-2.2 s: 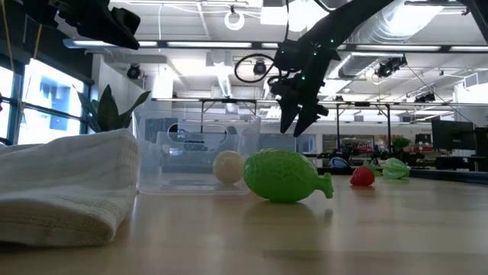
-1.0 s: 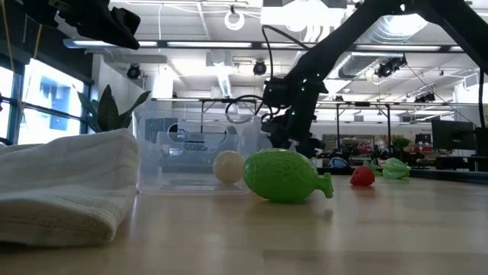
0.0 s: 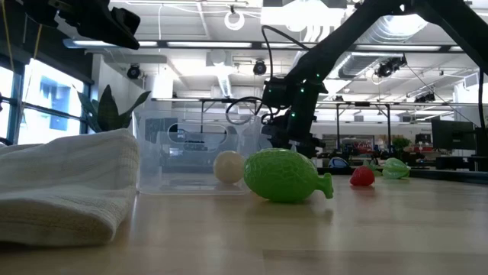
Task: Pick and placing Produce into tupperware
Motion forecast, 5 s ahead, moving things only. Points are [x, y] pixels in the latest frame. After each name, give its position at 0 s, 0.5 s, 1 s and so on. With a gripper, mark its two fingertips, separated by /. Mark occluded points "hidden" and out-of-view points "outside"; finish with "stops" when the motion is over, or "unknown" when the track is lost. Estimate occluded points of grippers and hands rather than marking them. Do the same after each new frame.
orange-red toy fruit: hidden hidden hidden hidden hidden hidden [246, 98] [230, 97] [217, 115] [209, 148] [217, 161]
robot's right gripper: [277, 172]/[295, 174] [277, 172]/[294, 174] [278, 172]/[292, 174] [277, 171]/[290, 174] [276, 171]/[290, 174] [265, 149]/[277, 154] [238, 94]/[245, 104] [213, 61]/[214, 75] [217, 118]/[218, 128] [207, 158]/[208, 163] [217, 168]/[216, 168]

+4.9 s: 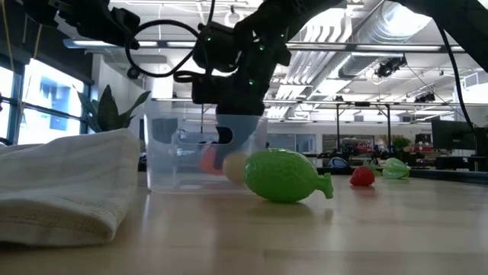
clear plastic container: [206, 153] [208, 153] [210, 153] [211, 153] [215, 153] [215, 153] [215, 153] [216, 153] [218, 154] stops
cream round toy produce: [238, 167] [240, 167] [242, 167] [242, 167] [242, 167] [244, 167] [245, 167] stops
robot's right gripper: [217, 168]/[216, 168] [218, 170]/[215, 168] [215, 169]/[213, 167] [214, 168]/[212, 167] [217, 173]/[215, 171] [217, 173]/[215, 171] [216, 173]/[216, 171] [212, 172]/[212, 169] [208, 160]/[210, 159] [223, 160]/[221, 159] [224, 161]/[219, 159]

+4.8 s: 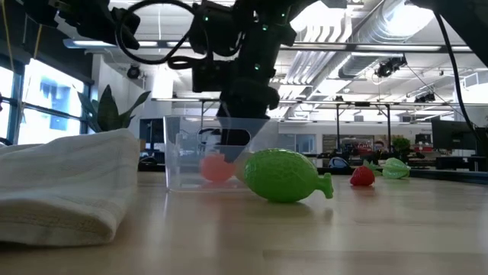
robot's right gripper: [228, 162]/[222, 160] [223, 161]/[222, 159] [226, 160]/[225, 159] [214, 132]/[213, 135] [250, 147]/[248, 150] [251, 145]/[251, 149] [247, 138]/[247, 142] [251, 89]/[250, 97] [275, 85]/[283, 87] [345, 110]/[356, 107] [373, 125]/[395, 123]

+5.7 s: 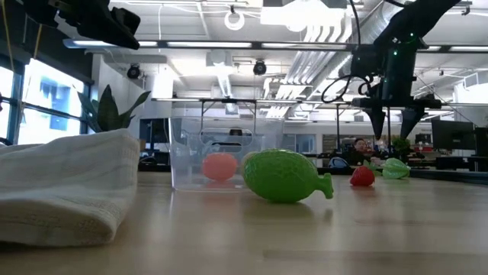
light green toy cabbage: [396, 169] [396, 169] [396, 169] [399, 169] [399, 169] [400, 169] [402, 169] [403, 169] [402, 169] [380, 142] [354, 108]
robot's right gripper: [378, 140]/[401, 141] [394, 165]/[423, 165] [385, 167]/[416, 170] [387, 180]/[417, 181] [385, 177]/[415, 179] [385, 177]/[415, 179] [390, 178]/[414, 179] [392, 179]/[413, 179] [392, 178]/[412, 179] [384, 168]/[403, 170] [345, 123]/[361, 127]

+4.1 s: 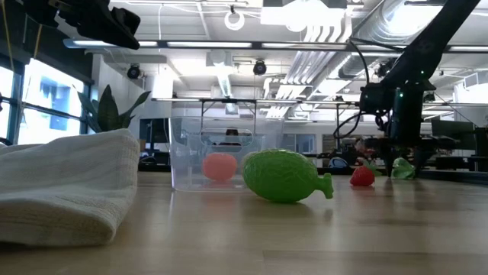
orange-red toy fruit: [220, 167] [220, 167] [220, 167] [220, 167] [220, 167] [220, 167] [219, 167] [216, 167] [204, 166] stops
light green toy cabbage: [402, 169] [375, 135] [348, 101] [304, 92] [260, 84] [237, 106] [231, 138] [231, 142] [227, 143] [230, 148] [234, 160]
robot's right gripper: [390, 177]/[410, 178] [380, 165]/[400, 167] [331, 103]/[345, 108] [289, 12]/[298, 25] [228, 43]/[237, 56] [223, 128]/[233, 134] [221, 146]/[231, 148] [218, 158]/[227, 159] [212, 155]/[220, 160] [216, 157]/[226, 158] [220, 168]/[229, 168]

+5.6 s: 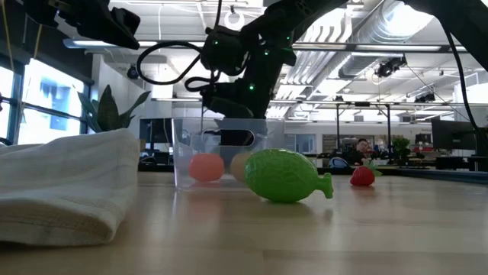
cream round toy produce: [246, 167] [255, 167] stops
robot's right gripper: [221, 168]/[230, 168] [221, 168]/[230, 169] [218, 167]/[230, 168] [217, 137]/[228, 141] [281, 129]/[286, 128] [309, 127]/[309, 123] [353, 125]/[351, 127] [367, 144]/[362, 147] [355, 170]/[349, 168] [364, 188]/[354, 184] [362, 188]/[352, 184]

